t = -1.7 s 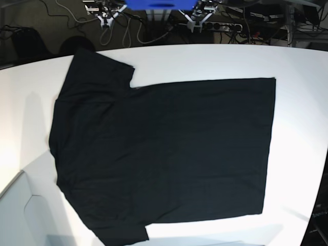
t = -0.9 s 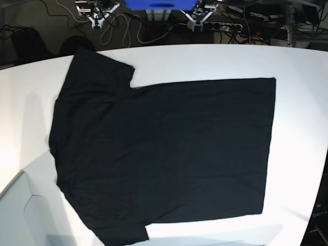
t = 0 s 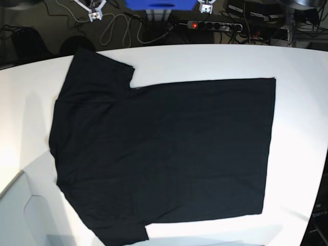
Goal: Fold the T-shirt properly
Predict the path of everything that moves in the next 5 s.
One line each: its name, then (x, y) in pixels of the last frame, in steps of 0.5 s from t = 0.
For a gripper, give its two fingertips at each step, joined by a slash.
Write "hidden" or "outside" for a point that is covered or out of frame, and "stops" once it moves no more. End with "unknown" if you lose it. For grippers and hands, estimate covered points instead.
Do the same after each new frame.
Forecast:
robot's left gripper: outside (213, 10)/(213, 10) (230, 35)/(224, 34) (243, 53)/(228, 52) (258, 58)/(243, 58) (271, 68)/(258, 70) (290, 74)/(280, 79) (288, 77)/(277, 82) (279, 81)/(274, 84) (276, 80)/(276, 80) (275, 76)/(275, 76)
robot's right gripper: (98, 6)/(97, 6) (93, 14)/(92, 15) (62, 34)/(61, 34) (61, 43)/(52, 45) (73, 55)/(62, 57) (81, 61)/(65, 65) (81, 60)/(65, 64) (81, 60)/(65, 64) (81, 60)/(65, 64) (82, 69)/(63, 73) (81, 71)/(63, 74)

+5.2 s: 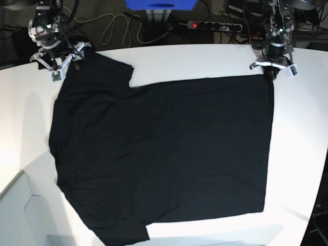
black T-shirt: (156, 148) (156, 148) (156, 147) (156, 141) (156, 134) (157, 130) (157, 132) (157, 141) (160, 150) (160, 154) (160, 155)
robot's left gripper: (275, 76)/(275, 76) (275, 76)/(275, 76) (275, 76)/(274, 76) (273, 72)/(273, 73) (283, 67)/(283, 67) (285, 61)/(285, 61) (292, 66)/(291, 66) (293, 81)/(292, 81) (291, 102)/(291, 102) (292, 104)/(291, 104) (294, 114)/(293, 114)
robot's right gripper: (73, 73)/(55, 75) (75, 72)/(57, 74) (66, 74)/(65, 74) (63, 74)/(62, 74) (60, 63)/(59, 63) (62, 55)/(61, 56) (59, 63)/(58, 63) (57, 96)/(56, 96) (64, 136)/(63, 136) (66, 153)/(65, 153) (70, 156)/(69, 156)

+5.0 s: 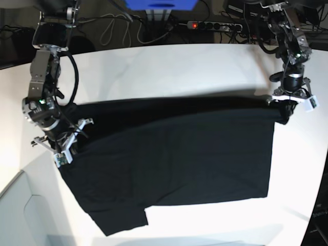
black T-shirt: (160, 155) (160, 155) (160, 156) (160, 156) (159, 156) (159, 156) (159, 156) (157, 153) (156, 150) (155, 148) (155, 148)
robot's left gripper: (294, 113)/(293, 114) (294, 118)/(294, 118) (291, 123)/(290, 123) (294, 118)/(283, 128) (289, 108)/(278, 117) (283, 108)/(282, 109) (283, 107)/(282, 108) (283, 103)/(282, 103) (283, 101)/(282, 101) (282, 99)/(281, 99) (280, 98)/(279, 99)
robot's right gripper: (70, 156)/(69, 157) (66, 155)/(66, 155) (67, 154)/(65, 154) (74, 148)/(55, 153) (61, 143)/(42, 148) (51, 128)/(34, 130) (52, 122)/(42, 124) (44, 114)/(43, 114) (31, 130)/(30, 130) (39, 115)/(32, 118) (50, 113)/(32, 119)

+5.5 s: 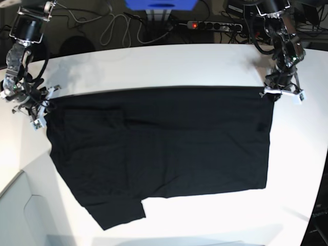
black T-shirt: (155, 147) (152, 157) (153, 165) (153, 163) (153, 159) (153, 139) (153, 116) (154, 113) (156, 111) stops
robot's left gripper: (280, 98)/(279, 99) (283, 108)/(282, 108) (292, 128)/(291, 129) (294, 120)/(293, 120) (292, 115)/(291, 116) (286, 86)/(285, 87) (283, 63)/(283, 63) (282, 61)/(281, 61) (287, 55)/(286, 57) (292, 51)/(282, 63) (307, 70)/(294, 82)
robot's right gripper: (47, 113)/(45, 113) (34, 132)/(32, 133) (31, 164)/(30, 165) (35, 156)/(34, 157) (31, 152)/(29, 152) (35, 114)/(33, 114) (34, 85)/(32, 86) (36, 78)/(32, 80) (41, 76)/(26, 83) (40, 78)/(26, 85) (30, 94)/(14, 100)

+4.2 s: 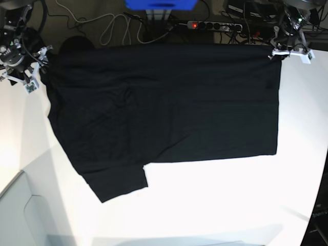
black T-shirt: (156, 110) (156, 110) (156, 110) (156, 110) (156, 110) (156, 110) (156, 110) (156, 110) (156, 108) (156, 103) (155, 94)
robot's left gripper: (287, 55)/(286, 57) (298, 60)/(286, 72) (313, 84)/(300, 96) (314, 119)/(301, 131) (296, 146)/(281, 154) (284, 146)/(268, 151) (283, 146)/(268, 151) (275, 148)/(274, 148) (267, 157)/(266, 157) (280, 143)/(279, 143) (278, 122)/(277, 122)
robot's right gripper: (41, 77)/(26, 84) (33, 85)/(18, 91) (32, 108)/(16, 114) (64, 151)/(49, 156) (77, 177)/(63, 178) (76, 166)/(62, 165) (76, 164)/(63, 163) (69, 162)/(68, 162) (68, 164)/(67, 164) (58, 157)/(57, 157) (51, 140)/(50, 141)

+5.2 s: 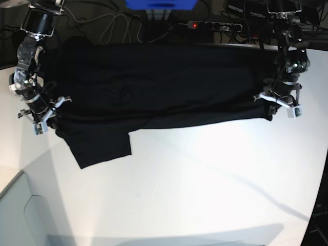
black T-shirt: (155, 91) (155, 90) (155, 90) (155, 90) (155, 90) (155, 90) (155, 90) (155, 90) (155, 90) (154, 89) (159, 83)
robot's left gripper: (277, 114)/(276, 114) (272, 105)/(272, 106) (279, 104)/(266, 108) (279, 113)/(267, 118) (273, 111)/(266, 114) (270, 112)/(269, 112) (270, 109)/(269, 110) (270, 110)/(269, 110) (270, 110)/(269, 111) (273, 117)/(273, 118) (288, 110)/(287, 111)
robot's right gripper: (52, 132)/(51, 132) (57, 126)/(43, 128) (59, 126)/(44, 130) (56, 139)/(41, 143) (56, 141)/(41, 145) (56, 143)/(40, 147) (68, 149)/(54, 152) (74, 147)/(61, 150) (68, 153)/(68, 153) (45, 147)/(44, 147) (53, 119)/(53, 119)

